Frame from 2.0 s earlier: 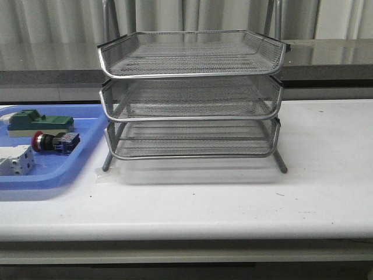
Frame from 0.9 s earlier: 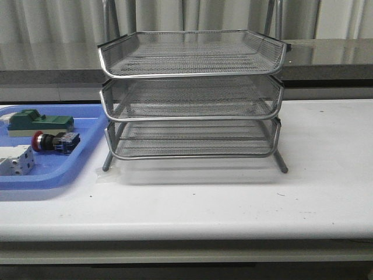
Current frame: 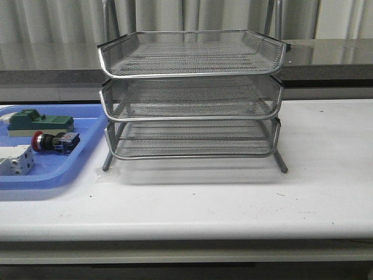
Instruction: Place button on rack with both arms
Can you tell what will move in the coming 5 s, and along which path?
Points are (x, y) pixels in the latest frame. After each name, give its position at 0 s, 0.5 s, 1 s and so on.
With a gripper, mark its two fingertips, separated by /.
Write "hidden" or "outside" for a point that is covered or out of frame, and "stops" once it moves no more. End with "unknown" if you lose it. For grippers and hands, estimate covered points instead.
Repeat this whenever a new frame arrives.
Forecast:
middle wire mesh tray: (192, 98) (192, 98) (192, 98) (192, 98) (192, 98) (191, 98) (191, 103) (191, 114) (193, 124) (193, 129) (193, 129)
robot's right gripper: outside outside (299, 65)/(321, 91) (274, 104)/(292, 128) (258, 112)/(274, 134) (252, 118)/(260, 130) (249, 119)/(255, 128) (259, 143)/(266, 154) (285, 167)/(294, 179) (284, 175)/(306, 198) (361, 216)/outside

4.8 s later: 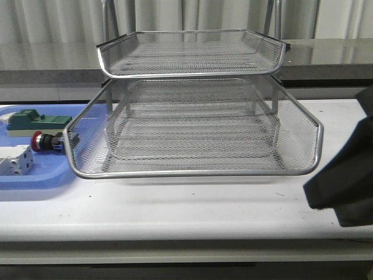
robot's right gripper: (309, 201)/(336, 222) outside outside outside outside stops

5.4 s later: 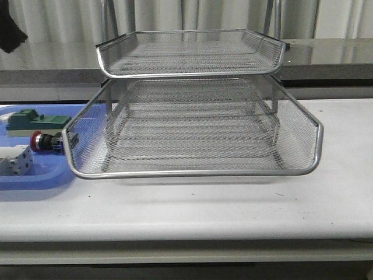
red push button switch: (55, 142) (55, 142) (55, 142) (55, 142) (55, 142) (53, 133) (50, 118) (47, 103) (29, 52) (33, 1) (121, 22)
robot's left gripper: outside/(5, 45) (25, 83)/(35, 102) (47, 109)/(49, 130) (57, 123)/(56, 146) (58, 138)/(57, 161) (59, 139)/(58, 159) (59, 142)/(58, 152) (51, 103)/(51, 112) (18, 47)/(16, 55) outside/(33, 0) (129, 22)/(125, 30)

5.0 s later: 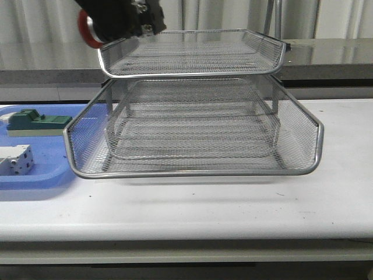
red push button switch: (121, 22) (182, 84) (190, 107) (195, 122) stops
robot's left gripper: (129, 22)/(125, 30) (190, 82)/(191, 93) (203, 111)/(204, 123) (203, 108)/(205, 126) (188, 49)/(193, 62) outside outside outside outside outside outside

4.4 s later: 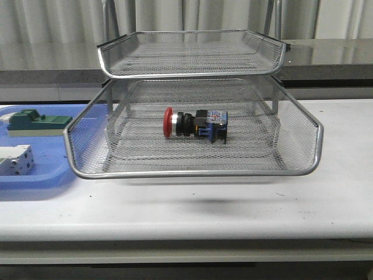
middle wire mesh tray: (193, 129) (193, 129) (193, 129) (193, 129) (193, 129) (193, 129) (193, 129) (194, 129) (192, 110) (192, 99) (192, 99)
red push button switch: (195, 124) (195, 124) (195, 124) (195, 124) (195, 124) (195, 124) (195, 124) (196, 123) (195, 104) (193, 92) (193, 92)
robot's right gripper: outside outside outside outside outside (367, 172)/(367, 172) (271, 221)/(271, 221) (236, 220)/(236, 220) (220, 158)/(220, 158) (211, 138)/(211, 138) (225, 112)/(225, 112)

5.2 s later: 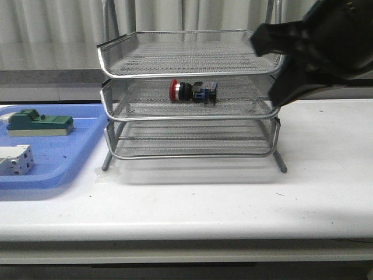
robot's right gripper: (271, 102)/(271, 102) outside outside outside outside outside outside outside stops

